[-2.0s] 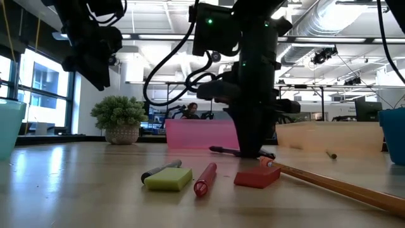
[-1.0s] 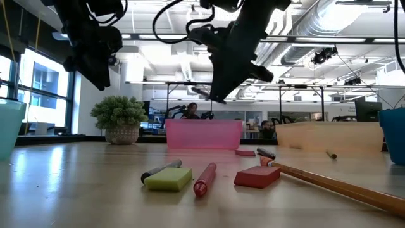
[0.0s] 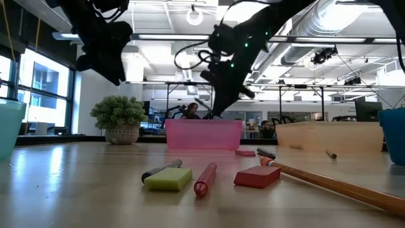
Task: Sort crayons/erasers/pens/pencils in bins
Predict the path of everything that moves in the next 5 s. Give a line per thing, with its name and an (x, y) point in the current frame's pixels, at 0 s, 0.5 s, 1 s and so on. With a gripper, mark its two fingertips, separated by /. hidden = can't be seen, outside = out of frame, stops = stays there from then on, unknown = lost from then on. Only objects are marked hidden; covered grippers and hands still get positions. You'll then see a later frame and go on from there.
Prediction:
robot's left gripper: (119, 84)/(123, 81) (143, 79)/(148, 75) (144, 76)/(148, 72) (142, 70)/(145, 63) (141, 59)/(142, 51) (158, 24)/(162, 14) (170, 51)/(178, 41) (185, 39)/(195, 29) (160, 95)/(175, 89) (154, 114)/(172, 108) (165, 117)/(183, 110)
robot's right gripper: (215, 113)/(216, 113) (213, 123)/(214, 123) (210, 116)/(217, 120) (225, 89)/(231, 93) (254, 89)/(259, 91) (279, 68)/(283, 68) (297, 45)/(301, 46) stops

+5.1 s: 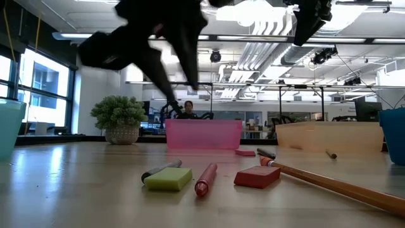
gray crayon: (161, 171) (161, 171) (161, 171) (161, 171) (149, 169) (136, 168) (154, 160) (172, 151) (199, 126) (240, 90) (275, 57)
robot's left gripper: (176, 102)/(194, 94) (193, 81)/(211, 72) (174, 129)/(195, 124) (172, 154)/(194, 150) (144, 175)/(164, 176) (142, 177)/(143, 178) (151, 176)/(152, 176) (182, 163)/(183, 163) (210, 129)/(211, 129) (248, 93)/(249, 92) (282, 56)/(283, 55)
robot's right gripper: (296, 45)/(299, 46) (296, 45)/(299, 46) (296, 45)/(299, 46) (296, 45)/(299, 46) (296, 46)/(299, 46) (303, 41)/(306, 40) (319, 45)/(320, 49) (337, 56)/(337, 62) (344, 60)/(345, 66) (335, 49)/(335, 57) (319, 23)/(319, 34)

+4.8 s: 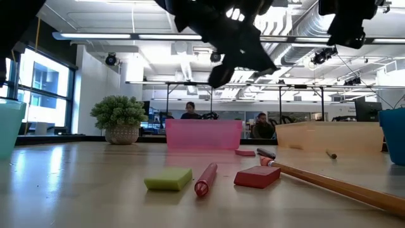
gray crayon: (265, 72) (290, 34) (293, 9) (289, 8) (287, 11) (286, 12) (291, 28) (301, 61) (310, 97) (313, 118) hidden
robot's left gripper: (272, 72)/(273, 71) (291, 34)/(292, 33) (295, 6)/(295, 5) (289, 6)/(289, 5) (287, 9)/(287, 8) (286, 10)/(287, 9) (284, 24)/(286, 15) (264, 68)/(268, 60) (248, 88)/(250, 83) (237, 86)/(240, 83) (219, 82)/(222, 81)
robot's right gripper: (329, 35)/(328, 45) (302, 7)/(302, 19) outside/(294, 9) (289, 2)/(290, 13) (279, 9)/(280, 19) (280, 13)/(280, 14) (281, 18)/(282, 20) (298, 65)/(299, 65) (303, 90)/(304, 90) (312, 120)/(312, 120) (314, 133)/(315, 132)

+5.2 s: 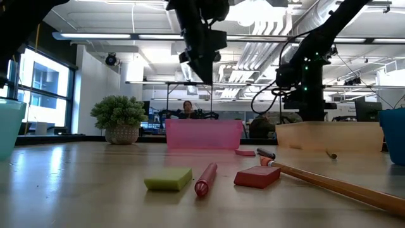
robot's left gripper: (207, 83)/(209, 82) (177, 85)/(180, 86) (161, 82)/(163, 83) (152, 90)/(154, 92) (147, 88)/(148, 89) (141, 70)/(144, 68) (138, 72)/(140, 70) (138, 72)/(140, 70) (139, 72)/(141, 70) stops
robot's right gripper: (311, 135)/(311, 135) (310, 139)/(313, 139) (304, 125)/(308, 126) (284, 92)/(285, 93) (290, 89)/(289, 90) (311, 86)/(305, 88) (330, 83)/(314, 85) (336, 115)/(318, 116) (362, 137)/(344, 138) (343, 131)/(325, 129) (333, 152)/(315, 149)

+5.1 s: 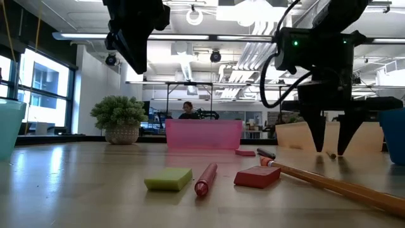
dark olive pencil: (331, 154) (332, 154) (333, 153) (333, 152) (326, 140) (307, 104) (277, 53) (255, 19) (248, 11) (241, 5) (235, 6)
robot's left gripper: (141, 74)/(143, 72) (141, 74)/(143, 72) (140, 74)/(142, 72) (140, 74)/(142, 72) (139, 75)/(143, 71) (149, 67)/(153, 60) (196, 36)/(203, 22) (226, 6)/outside outside outside outside
robot's right gripper: (338, 155)/(320, 152) (334, 159)/(322, 156) (332, 162)/(331, 161) (331, 159)/(331, 159) (321, 145)/(321, 145) (294, 99)/(294, 99) (263, 38)/(263, 38) outside outside outside outside

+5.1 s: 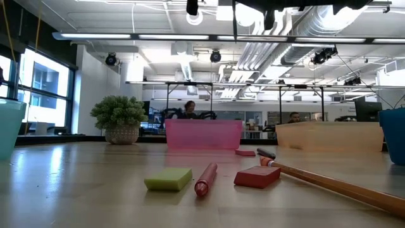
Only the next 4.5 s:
dark olive pencil: (234, 6) (234, 6) (228, 18) (211, 25) (154, 17) (120, 12) hidden hidden hidden hidden
robot's left gripper: outside outside outside (221, 17)/(222, 16) (188, 19)/(188, 18) (132, 9)/(133, 8) (23, 13)/(24, 12) outside outside outside
robot's right gripper: outside outside (233, 6)/(233, 9) (235, 22)/(236, 28) (236, 29)/(237, 32) (237, 37)/(239, 39) stops

